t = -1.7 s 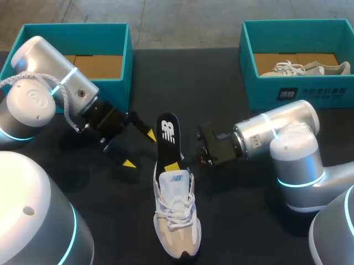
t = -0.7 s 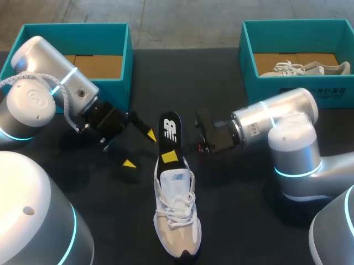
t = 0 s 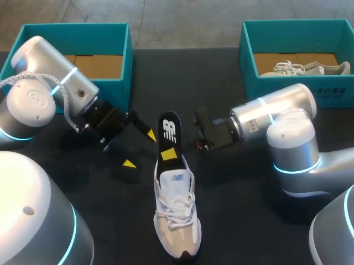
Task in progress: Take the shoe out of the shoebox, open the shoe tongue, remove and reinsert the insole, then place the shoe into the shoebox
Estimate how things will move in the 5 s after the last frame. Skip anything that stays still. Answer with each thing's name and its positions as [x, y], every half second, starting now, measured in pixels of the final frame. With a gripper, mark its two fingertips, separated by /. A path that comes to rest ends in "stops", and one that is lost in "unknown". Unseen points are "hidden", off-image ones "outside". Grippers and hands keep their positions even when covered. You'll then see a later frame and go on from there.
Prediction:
black insole with white logo: [173, 171] [173, 176] [173, 181] [173, 183] [174, 184] [174, 185] [174, 190] [175, 194] [175, 196] [175, 198] [176, 200]
robot's right gripper: [162, 157]/[162, 157] [163, 164]/[163, 163] [162, 172]/[162, 172] [161, 172]/[161, 170] [160, 162]/[160, 160] [160, 158]/[160, 158] [161, 163]/[161, 163] [161, 172]/[161, 172] [160, 166]/[160, 164] [163, 159]/[163, 158] [162, 161]/[163, 161]

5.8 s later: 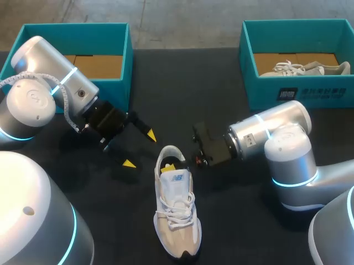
robot's right gripper: [162, 174]/[162, 174] [162, 164]/[162, 162] [162, 162]/[162, 162] [162, 173]/[162, 173] [161, 170]/[161, 169] [160, 163]/[161, 159] [161, 161]/[162, 158] [163, 159]/[165, 153] [164, 156]/[167, 149] [164, 150]/[167, 144] [171, 153]/[177, 148]

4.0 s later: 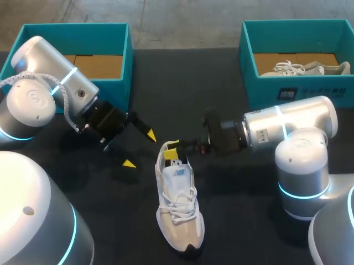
robot's left gripper: [153, 142]/[135, 165] [153, 142]/[135, 165] [153, 142]/[135, 165] [153, 142]/[135, 165] [153, 142]/[135, 165] [153, 142]/[135, 165] [153, 142]/[135, 165] [147, 137]/[130, 159] [133, 129]/[115, 151] [117, 124]/[98, 146] [106, 120]/[88, 143]
robot's right gripper: [164, 156]/[167, 149] [164, 150]/[167, 144] [171, 153]/[177, 148] [178, 150]/[188, 148] [181, 147]/[189, 145] [188, 148]/[188, 148] [188, 147]/[188, 147] [179, 141]/[179, 141] [172, 144]/[172, 144] [161, 148]/[161, 148] [159, 151]/[159, 151]

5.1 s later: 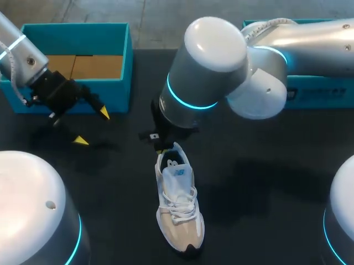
robot's right gripper: [159, 151]/[159, 151] [160, 152]/[160, 152] [165, 158]/[165, 158] [167, 158]/[167, 158] [173, 156]/[173, 156] [176, 156]/[176, 156] [177, 157]/[177, 157] [175, 161]/[175, 161] [174, 164]/[174, 164] [172, 166]/[172, 166] [174, 160]/[174, 160]

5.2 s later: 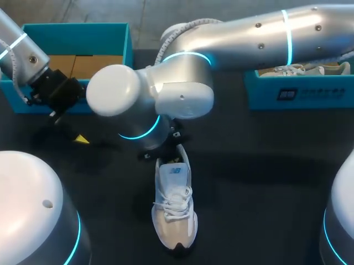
robot's right gripper: [175, 160]/[175, 160] [172, 169]/[172, 169] [172, 166]/[172, 166] [173, 170]/[173, 170] [170, 166]/[170, 166] [170, 166]/[170, 166] [173, 167]/[174, 167] [164, 171]/[179, 168] [156, 174]/[187, 170] [154, 179]/[186, 176] [151, 179]/[182, 175]

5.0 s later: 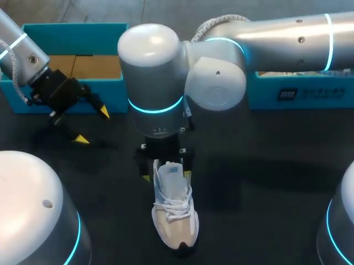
robot's right gripper: [151, 179]/[182, 175] [162, 181]/[171, 180] [168, 176]/[175, 175] [170, 173]/[177, 172] [168, 173]/[176, 171] [165, 169]/[175, 166] [151, 164]/[176, 148] [155, 161]/[171, 138] [166, 160]/[176, 135] [172, 157]/[169, 128] [168, 155]/[163, 127]

